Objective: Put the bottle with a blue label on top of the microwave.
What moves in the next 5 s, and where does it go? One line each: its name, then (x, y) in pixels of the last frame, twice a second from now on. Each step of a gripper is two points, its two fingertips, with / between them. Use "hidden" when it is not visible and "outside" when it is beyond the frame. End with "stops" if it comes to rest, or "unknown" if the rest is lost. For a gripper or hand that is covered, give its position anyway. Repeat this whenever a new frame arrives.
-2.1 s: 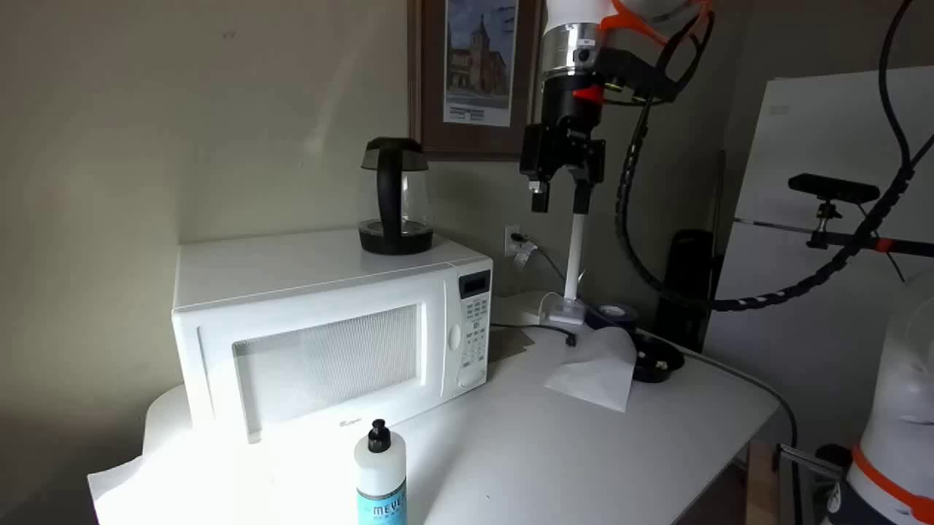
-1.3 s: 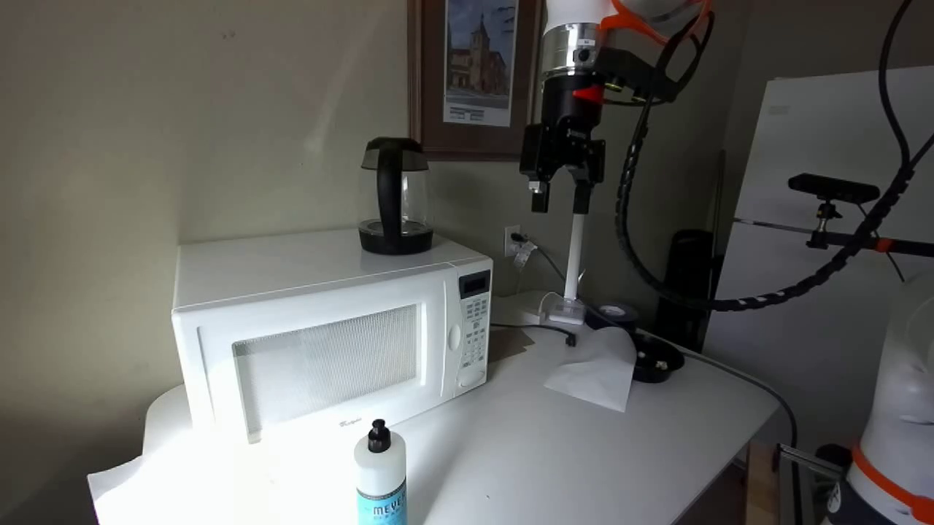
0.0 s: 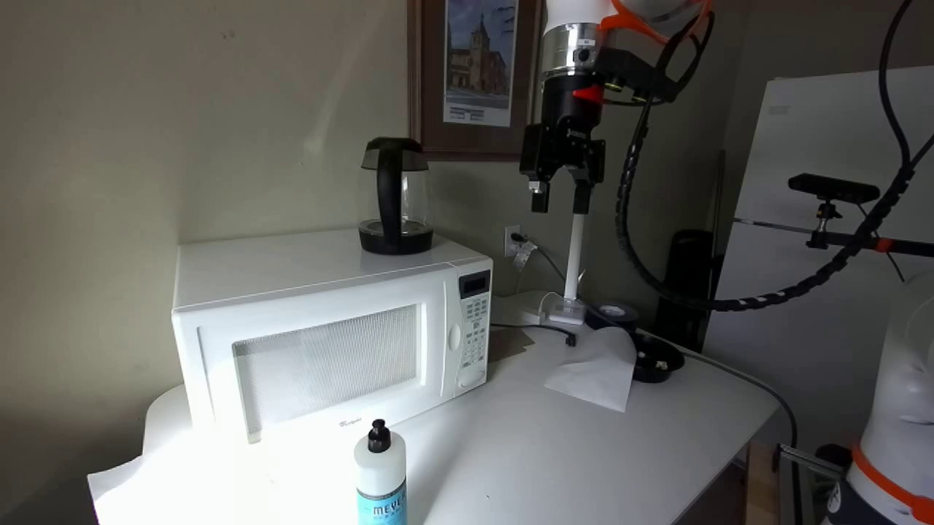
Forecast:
gripper: (580, 214)/(542, 214) (580, 214)/(542, 214) (580, 214)/(542, 214) (556, 205)/(521, 205) (431, 231)/(399, 234) (418, 240)/(386, 243) (417, 257)/(386, 265) (445, 372)/(428, 415) (422, 411)/(403, 462) (408, 420)/(387, 469) (404, 434)/(385, 480)

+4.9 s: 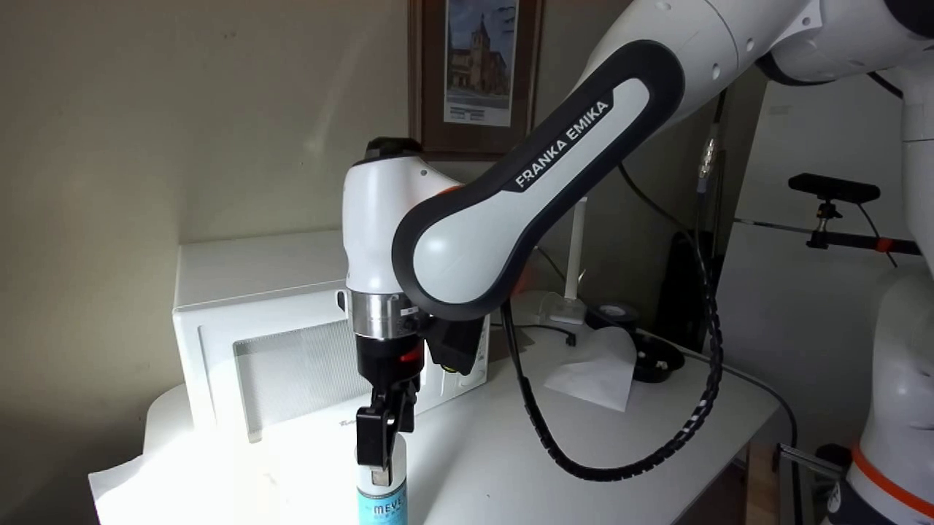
soap bottle with blue label: (382, 494) (375, 495) (366, 500) (368, 498) (361, 497) (347, 476) (318, 364) (289, 252) (283, 190) (307, 199) (313, 202)
gripper: (405, 430)/(385, 479) (395, 443)/(381, 476) (398, 436)/(377, 485) (392, 439)/(369, 491) (375, 446)/(357, 487) (363, 451)/(346, 489) (353, 353)/(337, 379) (334, 199)/(315, 200) (308, 153)/(285, 145) (328, 164)/(307, 162) (337, 167)/(316, 168)

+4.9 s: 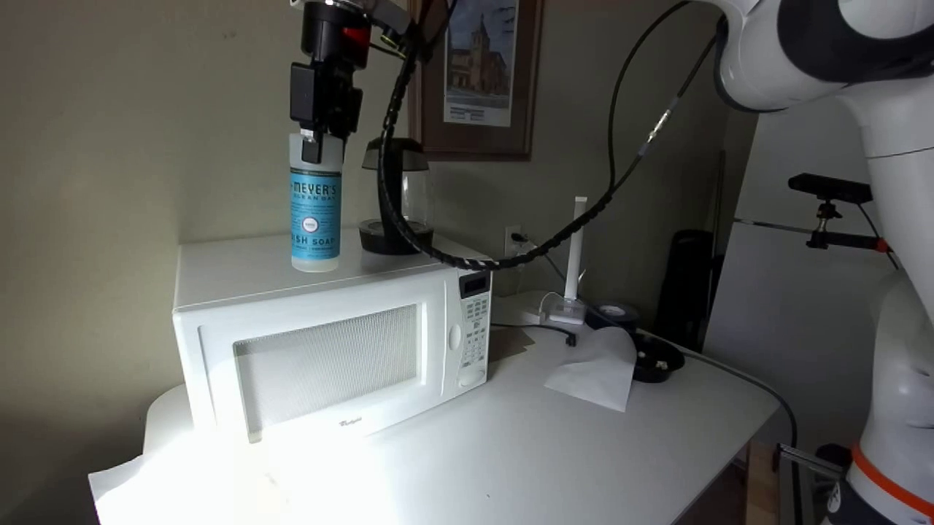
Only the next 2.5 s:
soap bottle with blue label: (315, 197) (307, 217) (322, 215) (327, 211) stops
gripper: (336, 163)/(316, 164) (329, 188)/(308, 191) (339, 184)/(318, 187) (345, 180)/(323, 183) (346, 181)/(323, 185) (353, 173)/(320, 177)

